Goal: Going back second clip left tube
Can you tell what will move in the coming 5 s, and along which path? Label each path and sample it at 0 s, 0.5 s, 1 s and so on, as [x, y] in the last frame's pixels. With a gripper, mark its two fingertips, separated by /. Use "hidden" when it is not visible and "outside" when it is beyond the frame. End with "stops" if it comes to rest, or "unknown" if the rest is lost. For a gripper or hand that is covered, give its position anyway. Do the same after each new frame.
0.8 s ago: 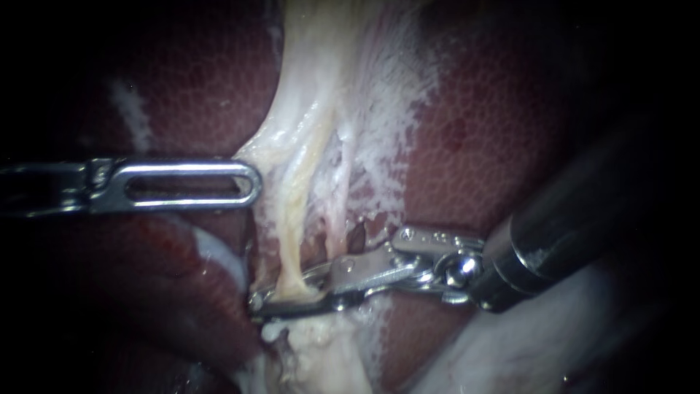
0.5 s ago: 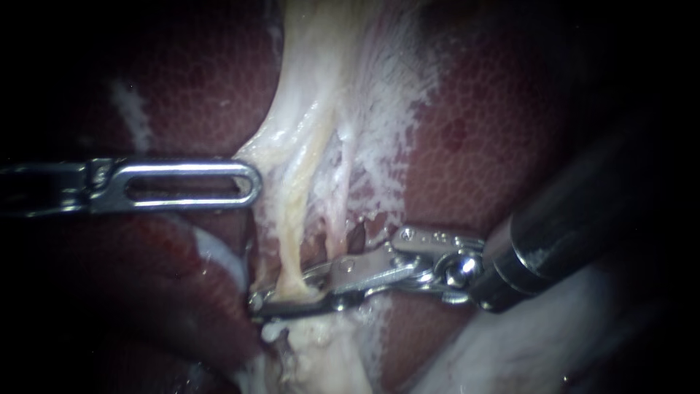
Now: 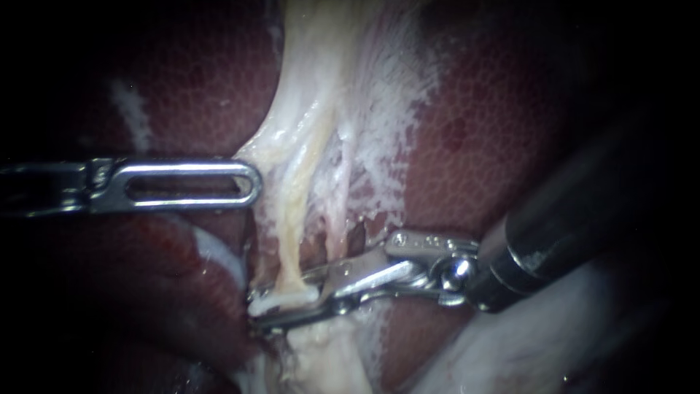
white surgical clip: [283, 298] [285, 295] [286, 292] [289, 290] [294, 290] [298, 290] [298, 291] [299, 292] [309, 291] [319, 290] [319, 290]
white surgical clip: [288, 327] [287, 321] [287, 314] [289, 310] [293, 311] [297, 312] [297, 313] [297, 313] [306, 311] [315, 310] [315, 310]
pale gallbladder neck with yellowish duct: [305, 155] [305, 155] [305, 155] [306, 154] [307, 154] [308, 154] [308, 155] [308, 155] [320, 156] [331, 158] [331, 158]
left gripper: [261, 183]/[257, 188] [261, 183]/[257, 188] [261, 183]/[257, 188] [261, 183]/[257, 188] [261, 183]/[257, 188] [262, 183]/[257, 188] [262, 183]/[258, 188] [262, 183]/[258, 188] [290, 189]/[285, 194] [317, 195]/[312, 200] [317, 195]/[312, 200]
right gripper: [252, 292]/[255, 328] [254, 285]/[259, 334] [256, 279]/[263, 340] [267, 271]/[275, 339] [291, 260]/[299, 326] [323, 243]/[332, 309] [369, 214]/[378, 285] [415, 186]/[425, 262] [424, 182]/[435, 259] stops

